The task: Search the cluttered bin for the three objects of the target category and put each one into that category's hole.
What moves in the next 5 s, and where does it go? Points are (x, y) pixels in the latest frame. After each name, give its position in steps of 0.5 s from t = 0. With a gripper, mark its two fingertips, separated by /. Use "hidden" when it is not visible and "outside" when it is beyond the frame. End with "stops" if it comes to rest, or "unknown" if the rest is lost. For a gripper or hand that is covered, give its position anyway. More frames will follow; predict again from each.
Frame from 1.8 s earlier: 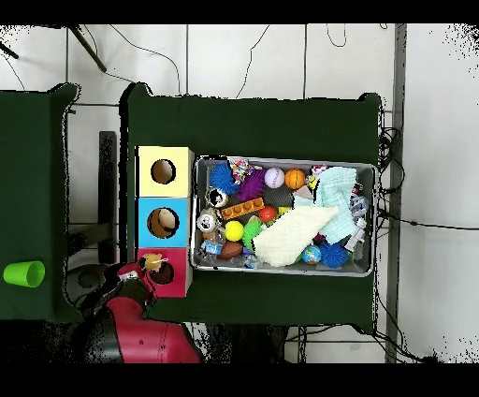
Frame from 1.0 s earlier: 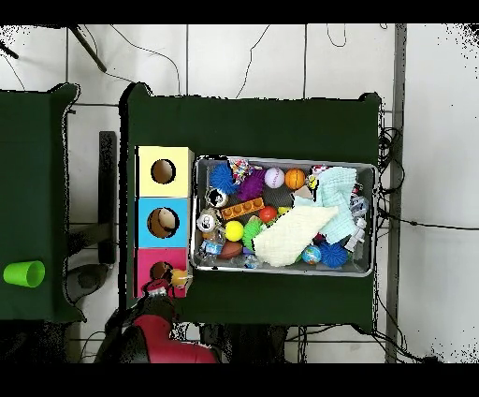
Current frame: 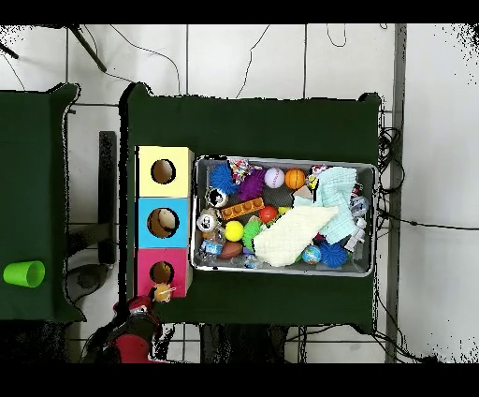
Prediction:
small tan plush toy: (162, 292) (170, 286) (177, 282) stops
gripper: (160, 294)/(160, 294) (164, 283)/(170, 295) (169, 280)/(174, 294) (168, 280)/(172, 294) (168, 280)/(172, 293) (166, 271)/(170, 285) (150, 273)/(155, 287) (141, 266)/(147, 281) (154, 250)/(157, 266) (148, 249)/(152, 265) (171, 241)/(174, 257)

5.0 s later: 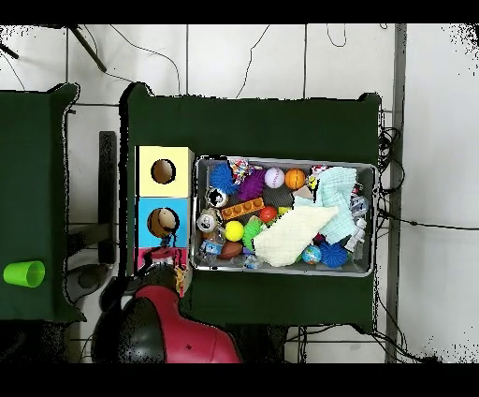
gripper: (171, 241)/(174, 257) (201, 247)/(207, 262) (221, 249)/(229, 262) (208, 243)/(218, 255) (206, 233)/(216, 247) (197, 234)/(208, 247) (162, 240)/(174, 251) (179, 230)/(190, 242) (183, 218)/(195, 231) (157, 227)/(170, 238) (173, 220)/(184, 232)

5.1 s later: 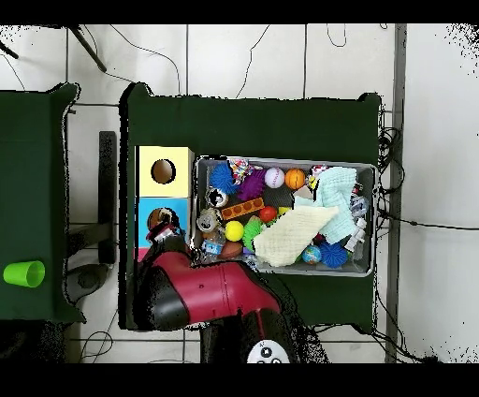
gripper: (176, 219)/(188, 230) (176, 219)/(187, 231) (180, 224)/(191, 235) (185, 224)/(196, 236) (177, 226)/(188, 237) (184, 228)/(195, 240) (201, 225)/(211, 236) (197, 226)/(207, 237) (188, 222)/(199, 234) (178, 228)/(191, 239) (157, 253)/(171, 262)

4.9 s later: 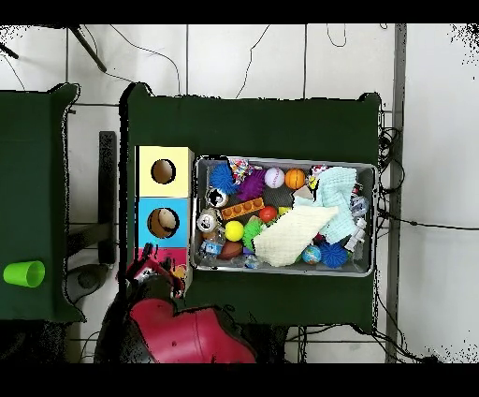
gripper: (160, 246)/(174, 255) (160, 266)/(174, 275) (179, 279)/(191, 289) (167, 288)/(181, 297) (171, 287)/(183, 296) (183, 281)/(194, 290) (184, 280)/(195, 290) (171, 281)/(183, 290) (171, 283)/(182, 292) (179, 288)/(179, 288) (179, 282)/(179, 282)

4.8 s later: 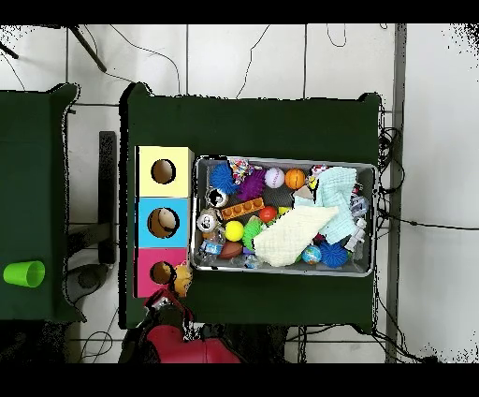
small tan plush toy: (183, 279) (181, 274) (175, 271) (163, 274) (160, 274) (160, 274) (160, 273) (161, 273) stops
gripper: (179, 287)/(179, 287) (179, 278)/(179, 278) (175, 276)/(175, 276) (161, 278)/(161, 278) (157, 280)/(157, 280) (157, 279)/(157, 279) (159, 277)/(159, 277) (159, 276)/(159, 276) (159, 269)/(166, 276) (163, 272)/(164, 272) (165, 273)/(165, 273)

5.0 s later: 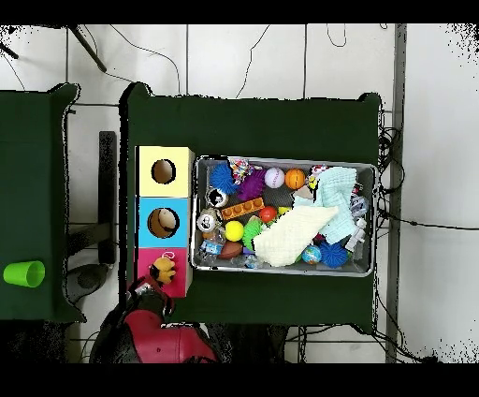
gripper: (165, 273)/(165, 273) (158, 268)/(167, 278) (155, 263)/(165, 274) (154, 261)/(164, 272) (159, 246)/(169, 258) (158, 249)/(168, 261) (147, 261)/(157, 271) (167, 242)/(175, 254) (192, 233)/(199, 247) (204, 225)/(210, 238) (220, 223)/(225, 236)

